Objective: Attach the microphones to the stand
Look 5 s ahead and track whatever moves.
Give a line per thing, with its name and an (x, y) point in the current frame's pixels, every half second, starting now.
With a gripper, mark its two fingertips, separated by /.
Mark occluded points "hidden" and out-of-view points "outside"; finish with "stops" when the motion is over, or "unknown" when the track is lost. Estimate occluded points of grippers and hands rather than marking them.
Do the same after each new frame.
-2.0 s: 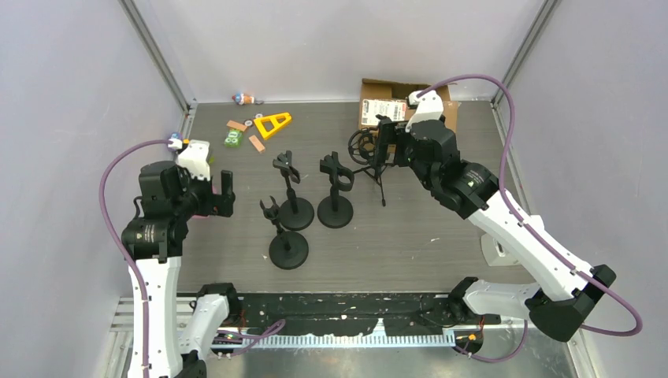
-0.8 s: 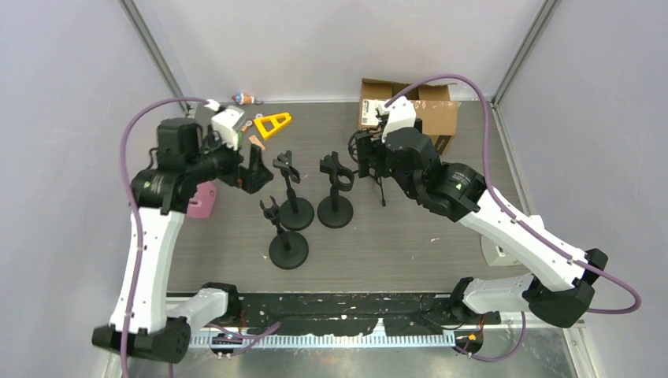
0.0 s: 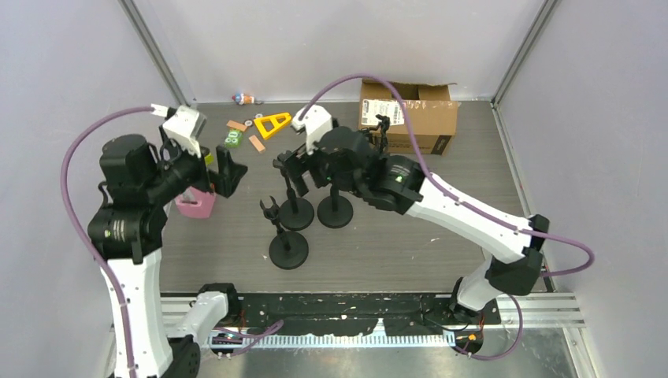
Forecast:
black round-base stand with spring clip: (293, 193) (293, 193) (290, 179) (284, 149) stops
black round-base stand with forked clip: (284, 233) (284, 233) (284, 233) (284, 233) (284, 233) (285, 233) (287, 232) (271, 218) (248, 201) (238, 194) (235, 194)
robot's left gripper: (213, 149)/(248, 164) (232, 186)/(260, 206) (247, 209)/(269, 232) (254, 212)/(274, 237) (260, 208)/(279, 231) (269, 203)/(285, 226) (281, 207)/(285, 216) (267, 190)/(270, 195) (245, 176)/(249, 181) (230, 161)/(249, 185) (219, 147)/(244, 165)
robot's right gripper: (290, 173)/(319, 149) (276, 184)/(298, 162) (280, 155)/(285, 151) (272, 125)/(278, 122) (264, 129)/(281, 120) (275, 127)/(304, 113) (301, 131)/(332, 115) (306, 152)/(335, 135) (312, 157)/(340, 139) (315, 165)/(344, 145) (315, 174)/(341, 154)

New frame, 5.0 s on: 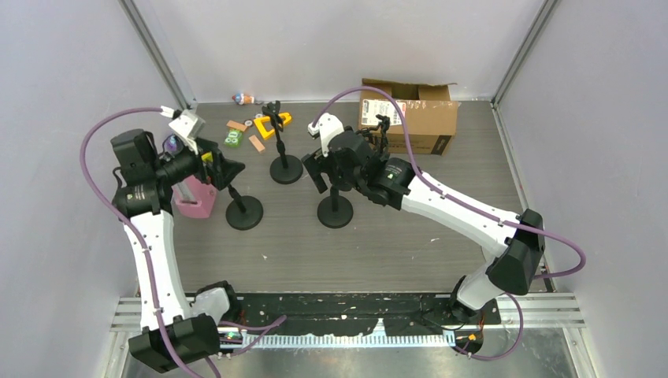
black round-base stand with ring holder: (336, 191) (330, 189) (316, 189) (301, 190) (293, 190) stops
black tripod stand with shock mount: (373, 159) (373, 159) (373, 159) (373, 159) (373, 159) (373, 159) (366, 156) (342, 147) (325, 139) stops
robot's right gripper: (315, 174)/(341, 155) (314, 170)/(326, 161) (287, 166)/(300, 157) (272, 171)/(295, 154) (322, 128)/(357, 115) (361, 122)/(395, 114) (372, 122)/(384, 120) (345, 112)/(357, 110) (327, 104)/(339, 102) (330, 99)/(343, 96) (319, 98)/(346, 91)

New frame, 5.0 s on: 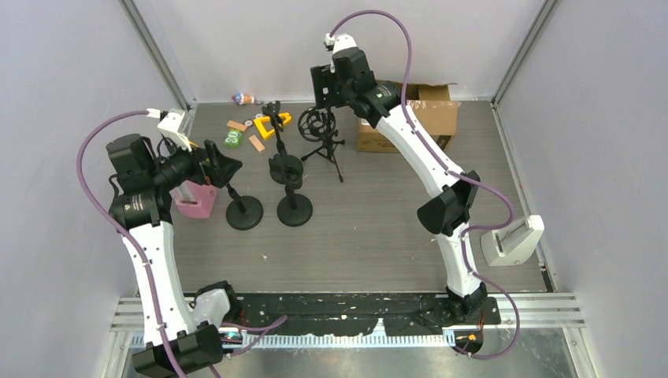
cardboard box: (408, 117) (408, 117) (408, 117) (408, 117) (408, 117) (408, 117) (404, 118) (391, 123) (390, 143) (412, 175) (391, 213)
purple microphone: hidden hidden hidden hidden hidden hidden hidden hidden hidden (391, 176) (370, 206)
glittery microphone: hidden hidden hidden hidden hidden hidden hidden hidden hidden (405, 175) (383, 207)
gold microphone: hidden hidden hidden hidden hidden hidden hidden hidden (391, 132) (416, 170) (399, 206)
mint green microphone: hidden hidden hidden hidden hidden hidden hidden hidden (400, 129) (428, 168) hidden
robot's left gripper: (212, 152)/(240, 161) (212, 153)/(240, 161) (212, 155)/(241, 165) (213, 157)/(241, 166) (214, 157)/(242, 167) (215, 157)/(243, 168) (216, 159)/(244, 169) (219, 165)/(246, 176) (220, 168)/(248, 179) (226, 174)/(251, 187) (229, 179)/(254, 195)
robot's right gripper: (318, 97)/(346, 89) (340, 78)/(372, 73) (430, 92)/(459, 99) (436, 121)/(461, 133) (431, 111)/(455, 123) (446, 95)/(471, 106) (431, 111)/(451, 123) (407, 131)/(420, 134) (394, 157)/(395, 157) (396, 207)/(397, 207) (338, 237)/(356, 229)

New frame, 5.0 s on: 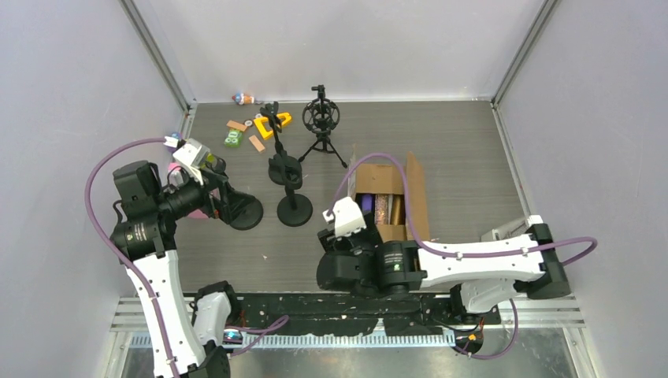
robot's left gripper: (228, 179)/(254, 195) (228, 181)/(254, 198) (226, 182)/(253, 199) (225, 181)/(253, 198) (224, 181)/(252, 198) (224, 182)/(251, 198) (223, 182)/(251, 199) (223, 182)/(252, 199) (229, 179)/(256, 198) (280, 187)/(298, 217) (348, 155)/(361, 192)
robot's right gripper: (335, 235)/(360, 223) (341, 114)/(379, 111) (302, 100)/(333, 93) (310, 95)/(335, 89) (314, 95)/(324, 93) (325, 90)/(332, 88) (330, 87)/(338, 85) (317, 96)/(344, 90) (362, 119)/(396, 113) (382, 197)/(414, 188) (412, 197)/(418, 196)

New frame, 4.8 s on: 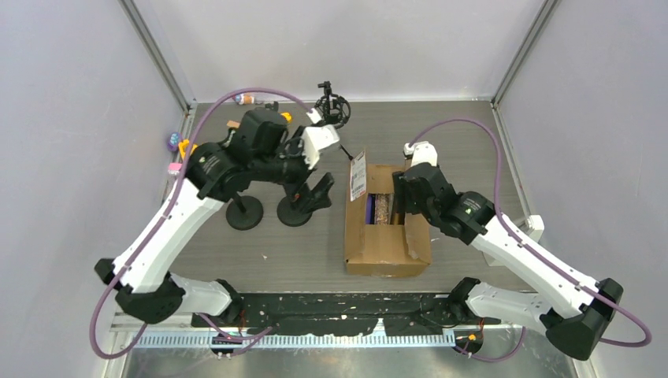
cardboard box: (387, 218) (387, 218) (387, 218) (385, 218) (384, 218) (386, 218) (386, 218) (386, 219) (383, 222) (381, 226) (375, 232)
purple microphone: (368, 210) (368, 210) (368, 210) (366, 210) (364, 209) (364, 209) (364, 209) (362, 211) (354, 220) (347, 228) (343, 236)
glittery microphone: (382, 210) (382, 210) (382, 210) (381, 210) (379, 210) (379, 210) (379, 210) (377, 212) (370, 219) (362, 227) (359, 234)
gold microphone: (397, 210) (397, 210) (397, 210) (397, 210) (396, 210) (396, 210) (396, 210) (394, 211) (386, 214) (378, 217) (376, 223)
mint green microphone: hidden hidden hidden hidden (409, 213) (409, 213) (409, 213) (407, 214) (399, 217) (392, 220) (390, 226)
black microphone: hidden hidden hidden (355, 209) (354, 208) (354, 208) (354, 208) (352, 211) (345, 221) (338, 231) (334, 241)
robot's left gripper: (316, 170)/(332, 203) (396, 158)/(402, 196) (374, 175)/(380, 208) (346, 157)/(357, 190) (345, 157)/(354, 189) (371, 175)/(368, 207) (374, 153)/(375, 180) (378, 158)/(378, 168) (365, 165)/(365, 166) (349, 169)/(349, 170) (350, 178)/(350, 179)
robot's right gripper: (399, 197)/(420, 192) (426, 199)/(429, 199) (402, 210)/(432, 206) (392, 218)/(421, 211) (428, 214)/(434, 213) (426, 214)/(428, 214) (427, 215)/(428, 215) (426, 214)/(428, 214) (427, 215)/(434, 214) (428, 215)/(441, 214) (420, 219)/(452, 218)

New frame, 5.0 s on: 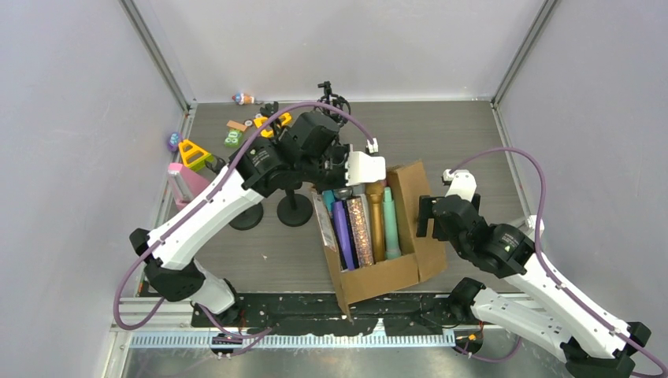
cardboard box: (376, 232) (353, 245) (343, 252) (339, 254) (340, 258) (344, 263) (337, 263) (333, 264) (335, 264) (337, 260) (350, 252)
purple microphone: (343, 236) (329, 246) (322, 252) (318, 254) (321, 260) (321, 266) (317, 268) (314, 268) (315, 265) (318, 261) (334, 244)
glittery microphone: (359, 234) (345, 246) (338, 252) (335, 254) (338, 261) (338, 267) (334, 268) (332, 268) (333, 266) (334, 262) (349, 251)
gold microphone: (377, 222) (364, 235) (357, 243) (354, 246) (356, 252) (357, 259) (353, 260) (352, 260) (353, 259) (355, 254) (366, 257)
mint green microphone: (390, 226) (377, 240) (371, 248) (370, 250) (371, 258) (371, 265) (368, 264) (366, 266) (366, 266) (367, 263) (380, 264)
black microphone: (335, 240) (317, 249) (308, 254) (306, 256) (307, 262) (306, 269) (304, 274) (301, 276) (301, 271) (302, 264) (317, 242)
blue microphone: (335, 222) (320, 232) (313, 239) (311, 243) (313, 248) (313, 253) (308, 253) (307, 253) (308, 249) (310, 245) (328, 232)
pink microphone: hidden (371, 224) (369, 229) (367, 236) (370, 240) (370, 249) (367, 249) (365, 250) (365, 250) (368, 248) (383, 250)
robot's left gripper: (350, 178)/(350, 179) (340, 187)/(340, 188) (332, 196)/(332, 197) (325, 211)/(325, 212) (328, 206)/(328, 207) (325, 217)/(325, 219) (320, 215)/(321, 217) (323, 206)/(323, 207) (332, 202)/(332, 203) (333, 205)/(333, 206) (368, 194)/(367, 201)
robot's right gripper: (420, 219)/(452, 218) (405, 223)/(436, 220) (390, 232)/(420, 227) (386, 226)/(417, 220) (385, 199)/(416, 199) (365, 194)/(392, 194) (323, 207)/(347, 200) (328, 223)/(344, 218) (330, 231)/(347, 226) (330, 215)/(349, 211) (396, 210)/(424, 216)

